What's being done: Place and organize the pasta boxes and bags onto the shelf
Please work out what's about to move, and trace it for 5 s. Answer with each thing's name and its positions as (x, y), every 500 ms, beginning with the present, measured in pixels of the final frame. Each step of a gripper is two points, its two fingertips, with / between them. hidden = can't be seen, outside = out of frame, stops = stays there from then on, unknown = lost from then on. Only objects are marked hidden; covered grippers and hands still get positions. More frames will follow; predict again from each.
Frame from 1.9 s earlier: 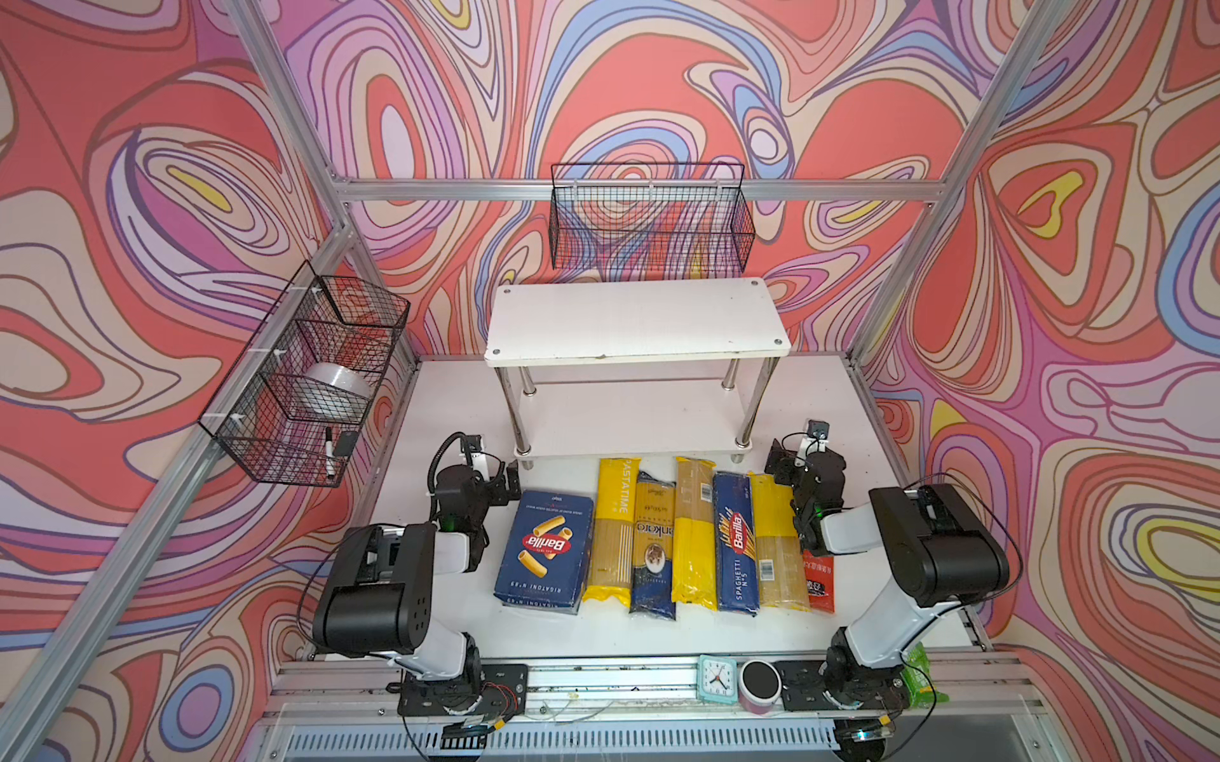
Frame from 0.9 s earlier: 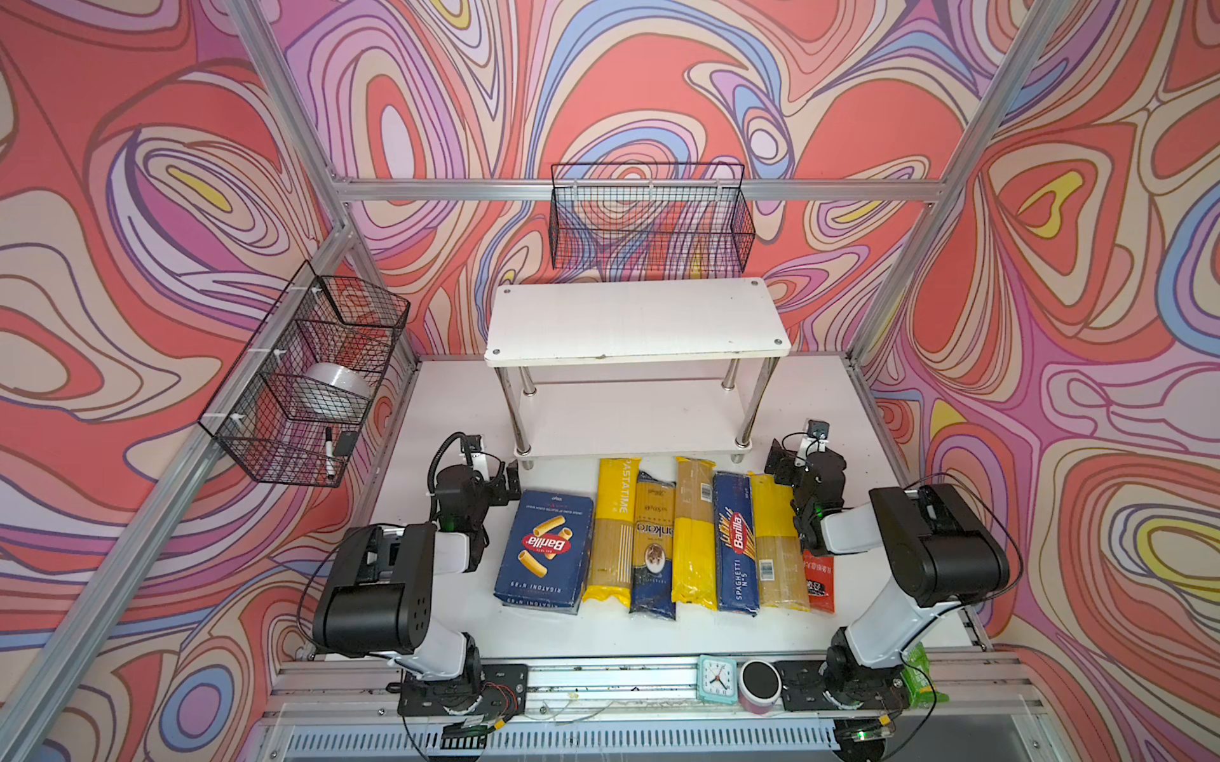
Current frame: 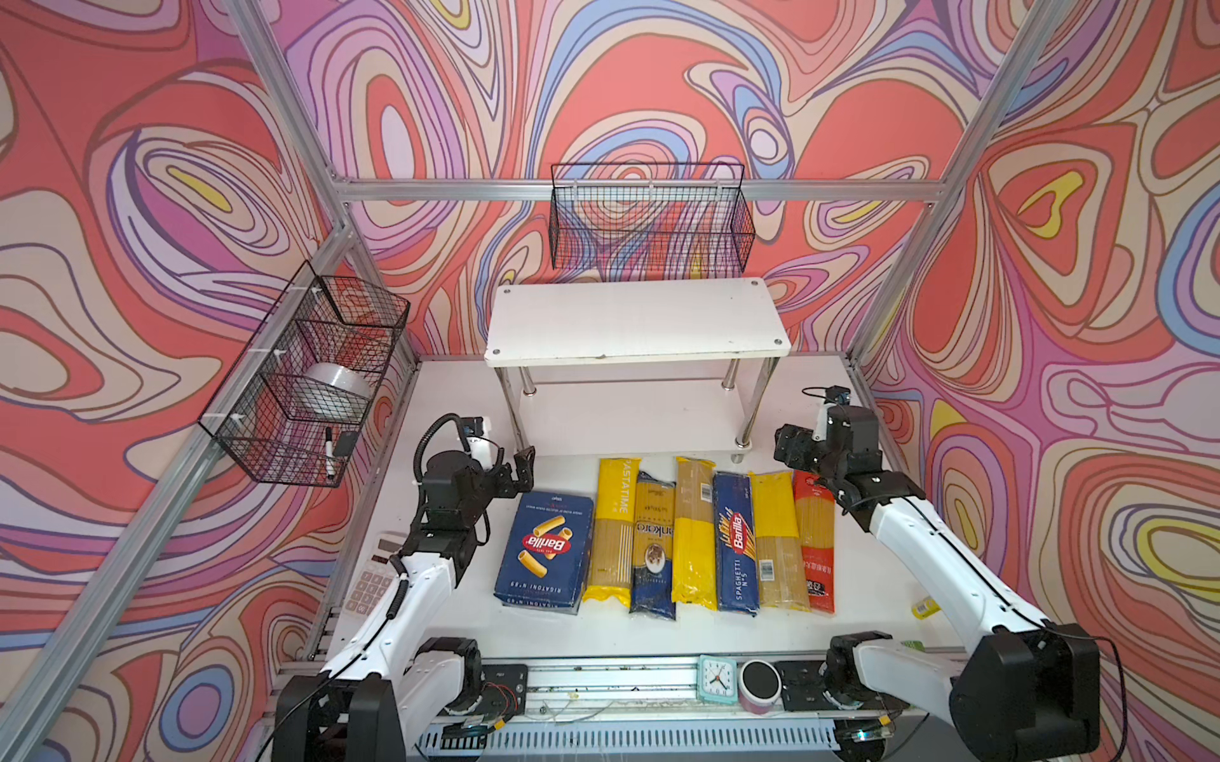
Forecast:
robot's left gripper: (485, 448)/(531, 449) (509, 463)/(553, 471) stops
robot's right gripper: (777, 432)/(816, 441) (738, 471)/(777, 472) (727, 502)/(766, 504) (723, 534)/(763, 539) (717, 547)/(757, 551) (717, 558)/(756, 561) (718, 562)/(754, 564) (717, 565)/(751, 567) (723, 563)/(747, 566) (728, 561)/(748, 563) (737, 552)/(755, 552)

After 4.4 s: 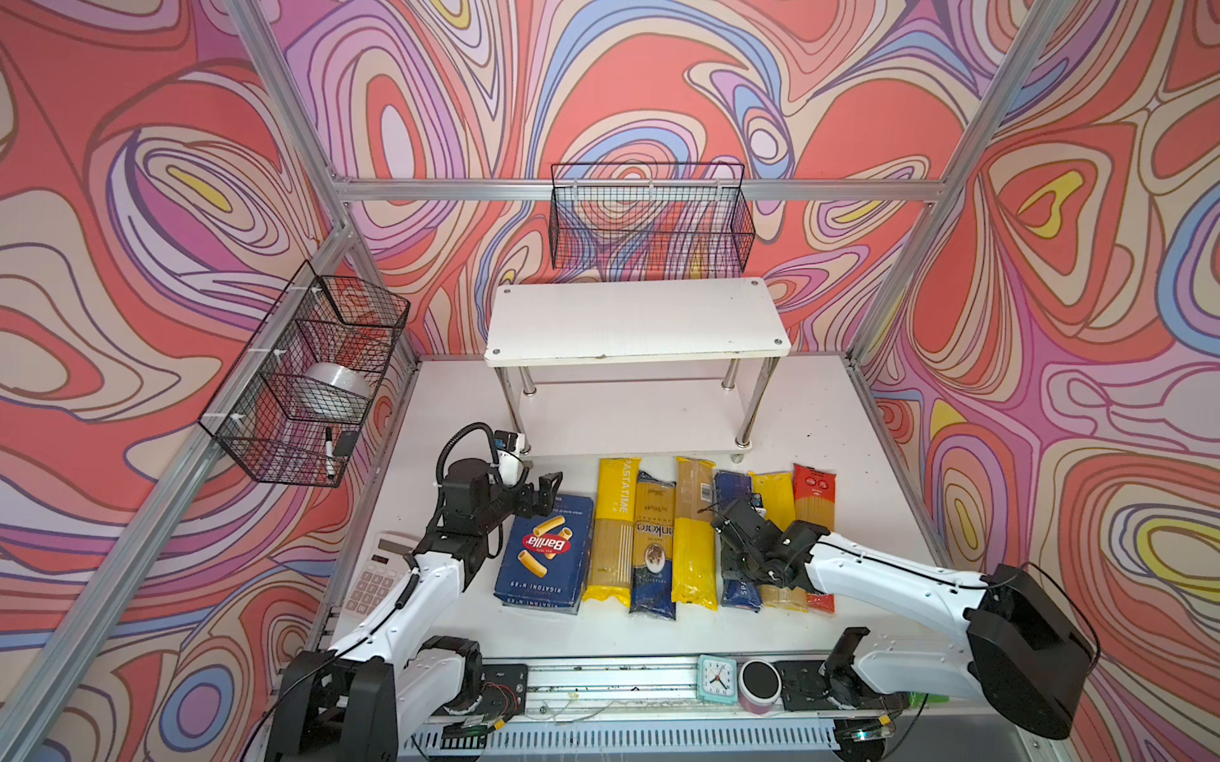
blue Barilla spaghetti box: (738, 541) (741, 534) (739, 521) (721, 501) (694, 471) (677, 440) (680, 396) (706, 344) (740, 324) (763, 314) (768, 314)
robot's right gripper: (727, 561)/(747, 563) (737, 555)/(755, 555) (737, 537)/(753, 537) (721, 523)/(736, 519) (700, 494)/(713, 487) (692, 463)/(704, 456) (692, 433)/(705, 426) (711, 368)/(726, 362) (746, 339)/(762, 335) (768, 333)/(784, 330) (767, 334)/(783, 331)

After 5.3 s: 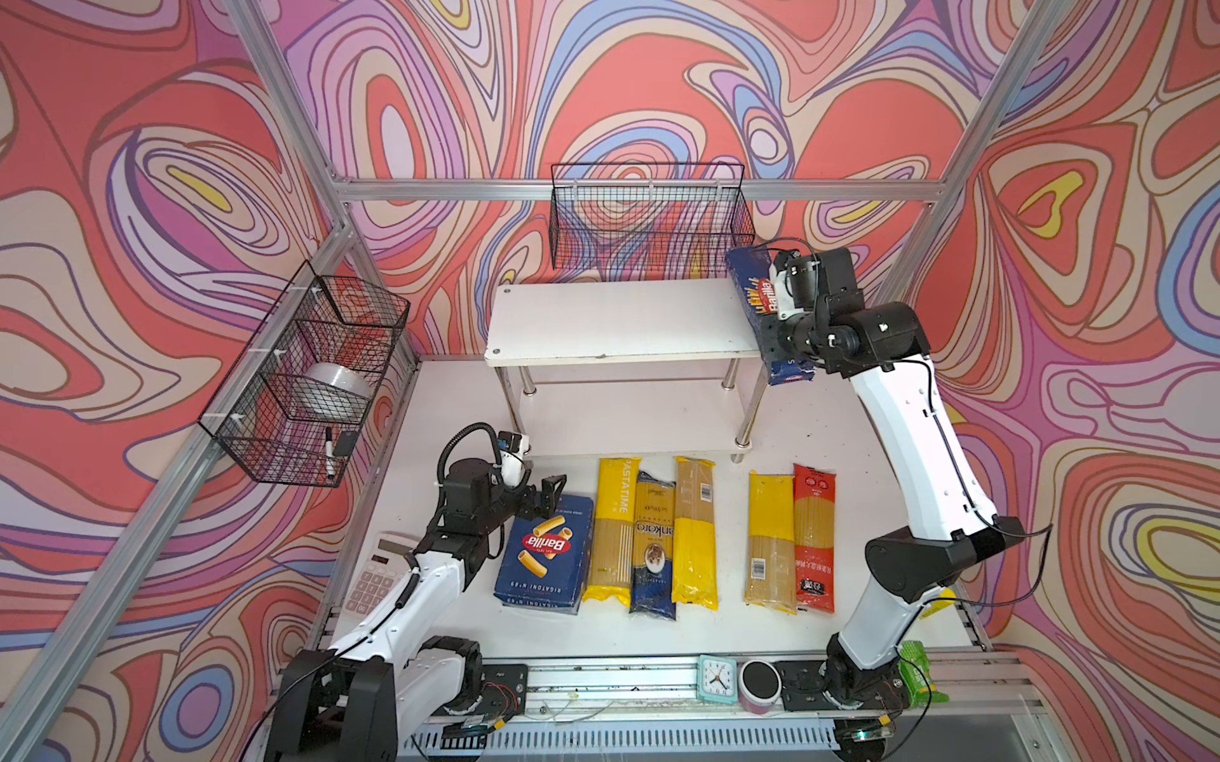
robot's right gripper: (762, 335)/(786, 331) (756, 324)/(788, 319) (797, 348)/(831, 344) (779, 384)/(812, 380) (764, 381)/(794, 377) (756, 381)/(785, 377) (762, 372)/(793, 367) (767, 402)/(798, 394) (766, 481)/(795, 475) (750, 514)/(778, 520) (723, 523)/(752, 527)

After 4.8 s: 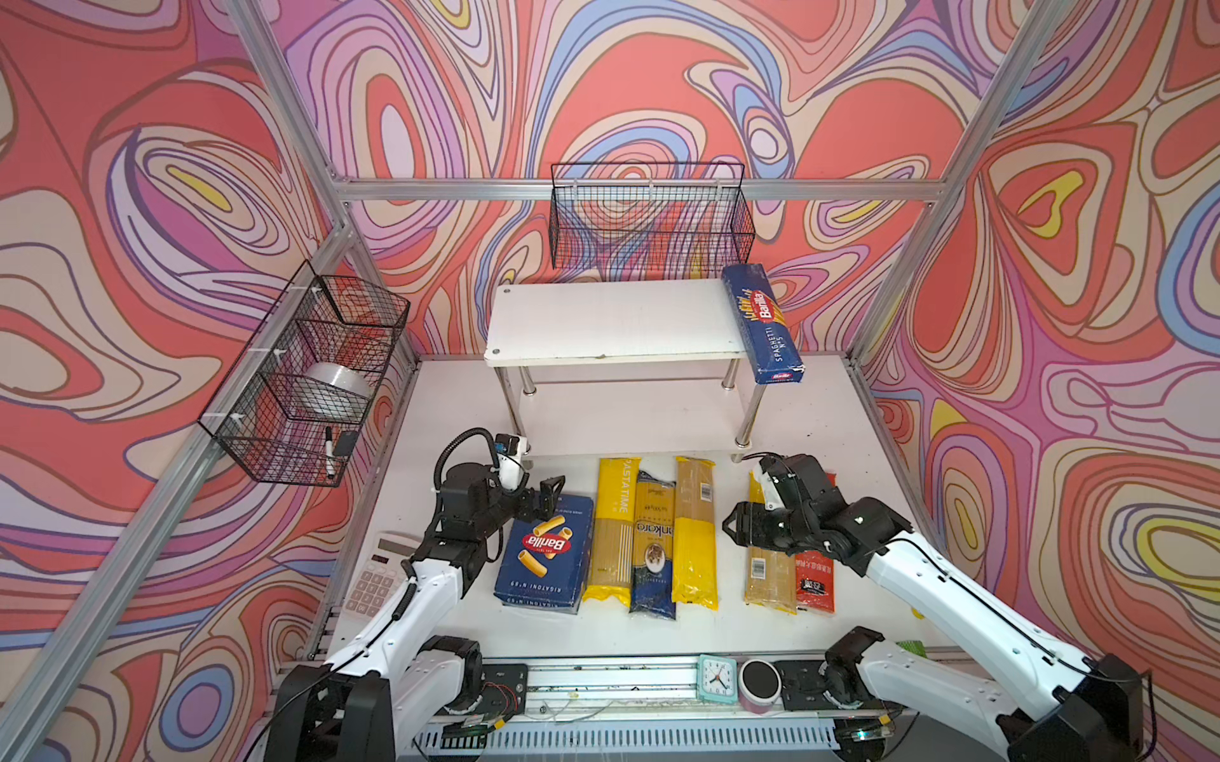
robot's right gripper: (725, 526)/(755, 530) (712, 526)/(742, 528) (708, 535)/(738, 537) (694, 535)/(728, 536) (680, 535)/(716, 536) (675, 538)/(713, 539) (679, 543)/(717, 545) (682, 543)/(716, 545) (691, 544)/(717, 546) (698, 544)/(714, 546) (711, 550)/(721, 550)

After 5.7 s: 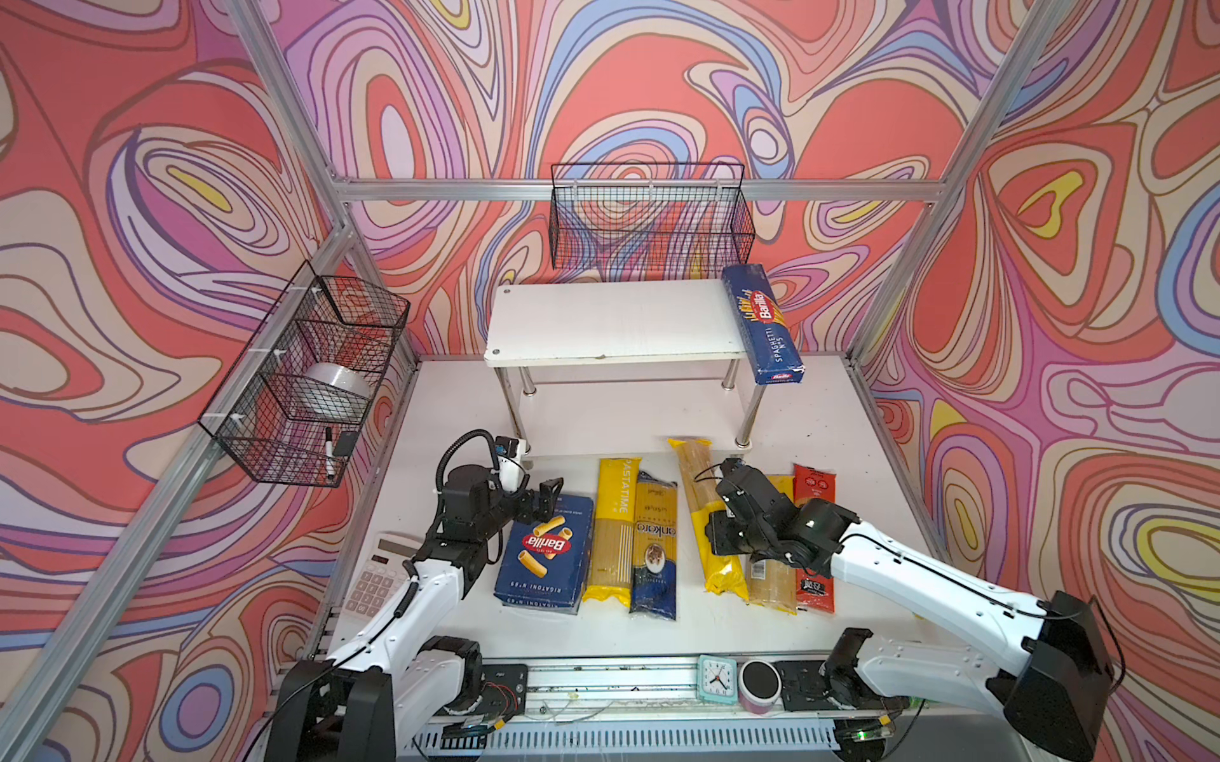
yellow spaghetti bag: (709, 516) (705, 499) (692, 480) (684, 470) (685, 444) (693, 399) (693, 364) (700, 338) (715, 322) stops
robot's left gripper: (519, 469)/(561, 481) (520, 469)/(562, 482) (528, 469)/(568, 483) (552, 469)/(587, 486) stops
robot's right gripper: (707, 531)/(716, 530) (707, 517)/(715, 515) (695, 499)/(702, 496) (688, 491)/(695, 486) (693, 467)/(700, 462) (696, 426)/(705, 422) (696, 383)/(706, 380) (705, 360)/(715, 357) (716, 341)/(725, 339) (716, 336)/(725, 334) (710, 330)/(721, 328)

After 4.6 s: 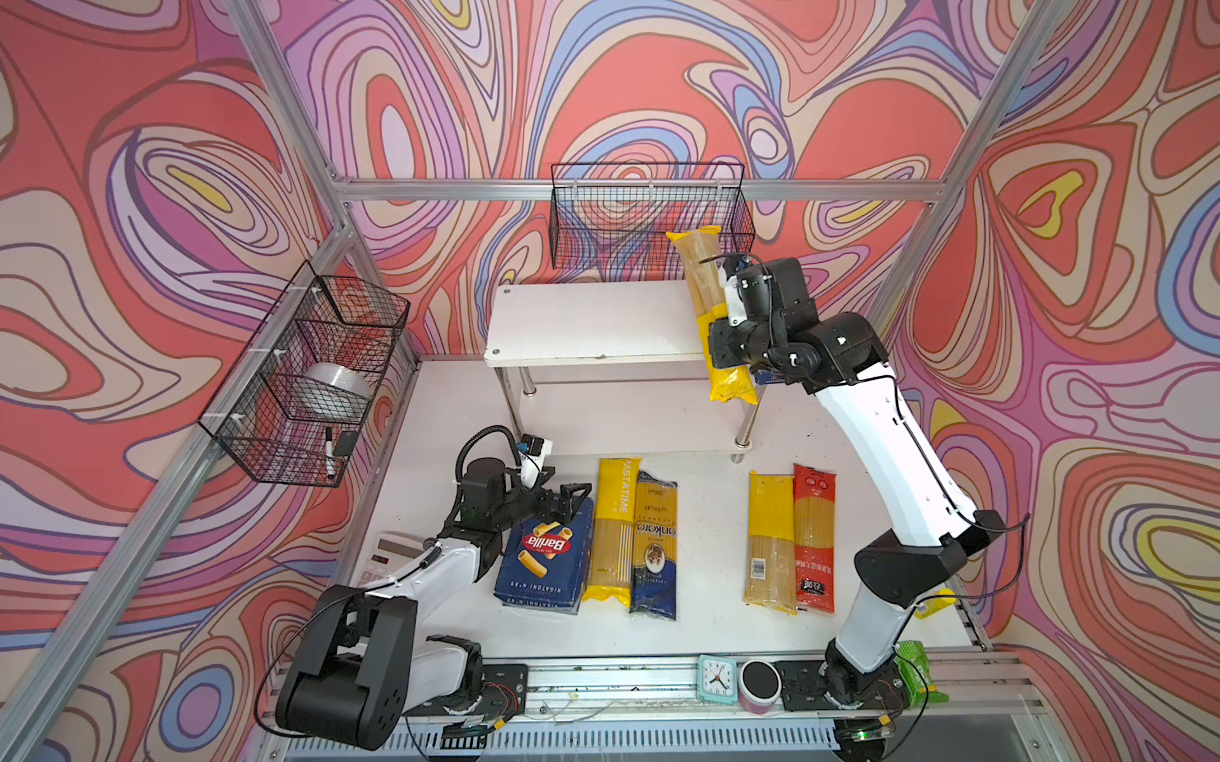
yellow spaghetti bag: (715, 314) (711, 325) (707, 333) stops
robot's right gripper: (715, 335)/(724, 333) (707, 326)/(724, 323) (700, 313)/(723, 310) (732, 357)/(747, 353) (718, 403)/(728, 400) (711, 389)/(718, 387) (691, 381)/(697, 380) (684, 369)/(689, 367) (682, 365)/(690, 363) (713, 414)/(720, 412) (750, 478)/(759, 479)

